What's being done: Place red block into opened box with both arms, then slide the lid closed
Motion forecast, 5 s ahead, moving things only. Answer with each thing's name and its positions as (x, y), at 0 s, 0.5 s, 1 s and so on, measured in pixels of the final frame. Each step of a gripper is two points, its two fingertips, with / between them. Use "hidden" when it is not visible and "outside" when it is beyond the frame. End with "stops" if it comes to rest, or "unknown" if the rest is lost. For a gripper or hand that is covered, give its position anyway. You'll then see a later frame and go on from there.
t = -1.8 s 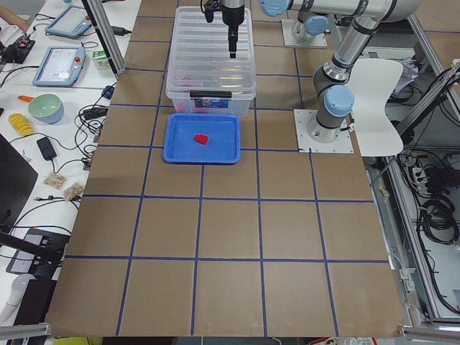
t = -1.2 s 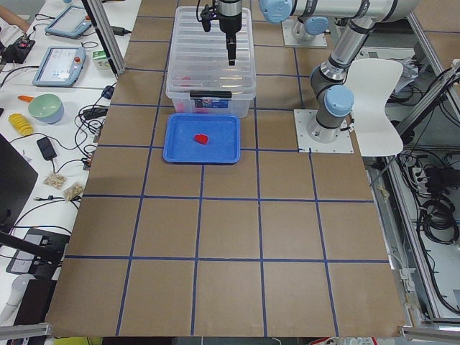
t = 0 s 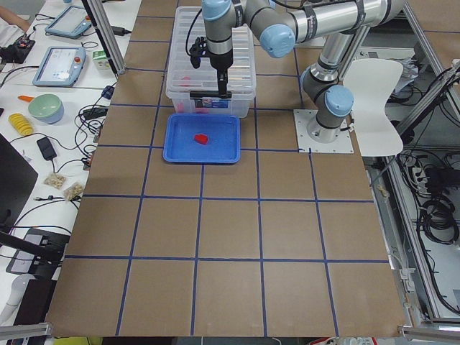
red block: (201, 139) (201, 139) (201, 139) (201, 139) (201, 139) (201, 139) (201, 139) (201, 139) (200, 133) (198, 127) (198, 110)
clear ribbed plastic lid: (211, 49) (211, 48) (211, 47) (211, 46) (211, 43) (211, 40) (212, 36) (212, 33) (212, 29) (213, 25) (213, 22)
robot's left gripper: (226, 95)/(226, 78) (212, 121)/(214, 104) (203, 138)/(206, 121) (200, 143)/(203, 125) (198, 145)/(203, 128) (198, 146)/(202, 130) (198, 144)/(203, 130) (199, 145)/(203, 132) (201, 143)/(203, 137) (197, 136)/(199, 130) (194, 112)/(197, 106)
robot's right gripper: (211, 5)/outside (208, 14)/(209, 5) (207, 17)/(208, 8) (207, 15)/(208, 5) (207, 11)/(207, 2) (207, 9)/outside (207, 6)/outside (207, 3)/outside (207, 0)/outside outside outside

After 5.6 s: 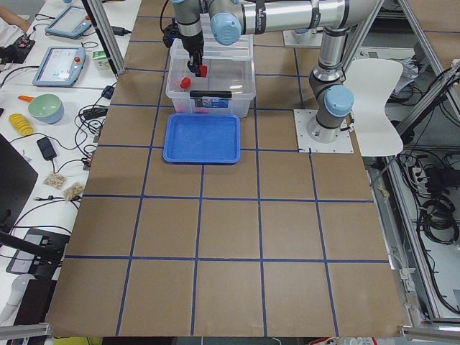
red block: (201, 70) (209, 71) (212, 75) (213, 80) (213, 85) (213, 89) (214, 92) hidden hidden hidden hidden
robot's left gripper: (200, 77)/(201, 71) (208, 76)/(210, 70) (213, 83)/(214, 78) (213, 87)/(214, 81) (212, 91)/(213, 86) (212, 95)/(213, 90) (215, 98)/(216, 93) (215, 100)/(216, 95) (216, 101)/(217, 95) (213, 101)/(215, 86) (210, 91)/(212, 77)

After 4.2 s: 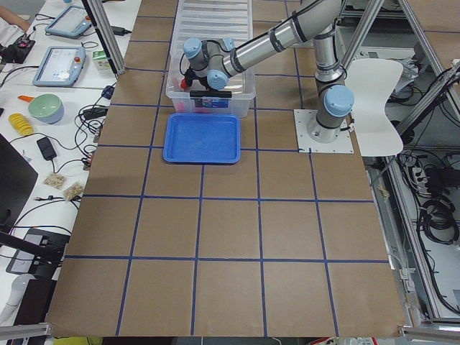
clear ribbed plastic lid: (213, 20) (213, 20) (213, 20) (213, 20) (213, 20) (213, 20) (213, 20) (213, 20) (213, 22) (213, 26) (213, 32)
robot's left gripper: (215, 102)/(217, 91) (212, 98)/(213, 84) (210, 79)/(212, 65) (220, 55)/(222, 41) (229, 57)/(230, 43) (229, 61)/(231, 48) stops
robot's right gripper: outside outside outside outside outside outside outside outside outside outside (217, 0)/outside

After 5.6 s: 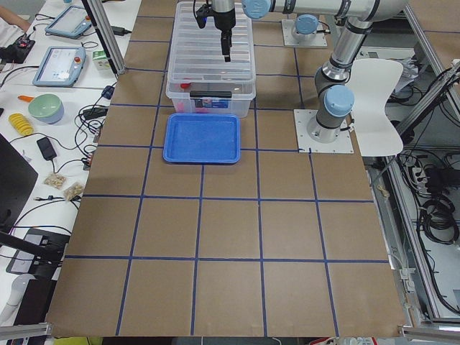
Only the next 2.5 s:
robot's right gripper: (216, 6)/outside (216, 10)/(216, 1) (216, 10)/(216, 2) (213, 6)/outside outside outside

